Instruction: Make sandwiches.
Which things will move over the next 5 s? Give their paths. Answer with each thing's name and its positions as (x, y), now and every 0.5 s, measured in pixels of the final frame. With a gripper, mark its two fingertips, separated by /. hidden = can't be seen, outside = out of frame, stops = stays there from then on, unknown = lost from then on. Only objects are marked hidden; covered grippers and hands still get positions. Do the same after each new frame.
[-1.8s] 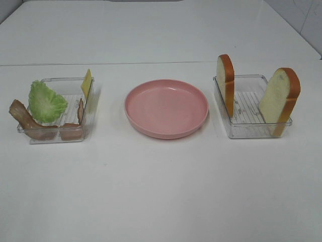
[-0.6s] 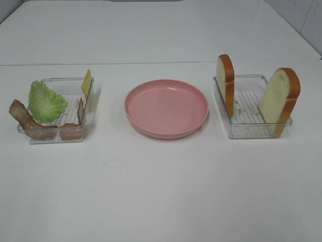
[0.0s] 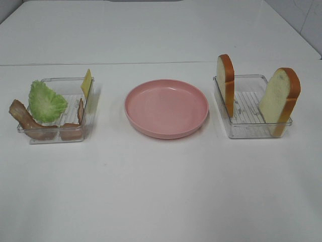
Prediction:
white bread slice: (225, 86) (225, 86) (225, 86) (226, 87) (230, 89) (233, 90) (234, 51) (208, 43) (175, 73) (159, 95) (160, 97)
right gripper: outside outside (209, 61)/(243, 65) (212, 70)/(241, 71) (219, 82)/(239, 78) (224, 82)/(241, 77) (226, 43)/(241, 39) (202, 33)/(218, 33) (171, 63)/(186, 66) (157, 86)/(171, 90) (158, 89)/(172, 92)

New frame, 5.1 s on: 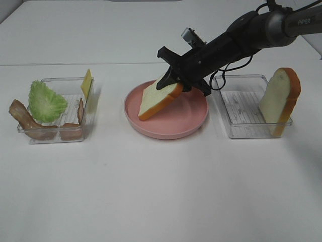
white bread slice: (160, 97) (167, 101) (169, 106) stops
right gripper: (158, 89)/(172, 92) (156, 94)/(190, 104) (174, 82)/(206, 88) (205, 68)/(242, 69) (263, 44)/(306, 44) outside outside outside outside outside outside

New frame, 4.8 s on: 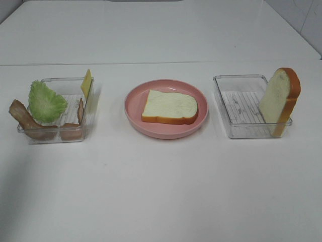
green lettuce leaf: (47, 102) (47, 102) (47, 102) (47, 102) (47, 102) (47, 102) (47, 102) (47, 102) (48, 103) (41, 79) (74, 52)
left gripper: outside outside outside (13, 89)/(55, 91) (22, 93)/(54, 94) (28, 93)/(50, 94) (30, 93)/(50, 94) (33, 93)/(47, 94) (37, 93)/(43, 94) (32, 67)/(36, 67) (65, 36)/(69, 37)

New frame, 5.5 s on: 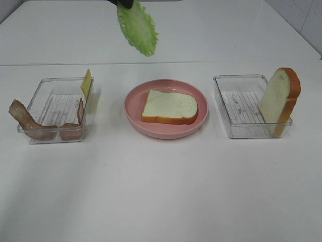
green lettuce leaf: (137, 27) (168, 58) (185, 85) (183, 101) (175, 100) (173, 102) (171, 104) stops
left gripper: (126, 7)/(130, 8) (160, 42)/(164, 43) (179, 72)/(183, 72) (173, 89)/(177, 90) (154, 85)/(161, 86) (118, 54)/(143, 53) (81, 22)/(126, 21) (35, 34)/(77, 34) (0, 81)/(31, 82) (0, 104)/(38, 105) (0, 115)/(38, 117)

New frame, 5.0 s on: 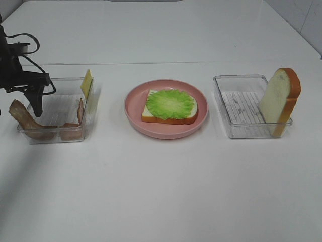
brown bacon strip: (31, 123) (31, 123) (30, 120) (46, 102) (86, 60) (126, 33) (163, 69) (191, 98) (181, 99) (172, 99) (170, 99)
left gripper: (0, 115)/(38, 117) (9, 115)/(29, 116) (13, 111)/(21, 111) (31, 90)/(35, 90) (76, 46)/(80, 46) (119, 20)/(123, 20) (155, 59)/(159, 59) (181, 91)/(188, 91) (162, 91)/(183, 90) (143, 91)/(179, 90) (130, 78)/(172, 78)

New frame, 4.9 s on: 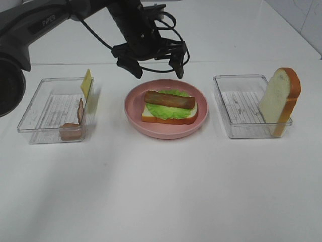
pinkish bacon strip: (74, 123) (74, 123) (74, 123) (74, 123) (74, 123) (74, 123) (74, 123) (74, 123) (77, 119) (94, 92) (111, 64)
left gripper: (139, 78)/(180, 78) (104, 77)/(149, 77) (69, 76)/(118, 75) (59, 96)/(108, 95) (55, 106)/(103, 108) (54, 109)/(96, 112) (60, 110)/(93, 112) (66, 110)/(89, 112) (73, 107)/(88, 107) (89, 78)/(99, 78) (104, 49)/(110, 48)

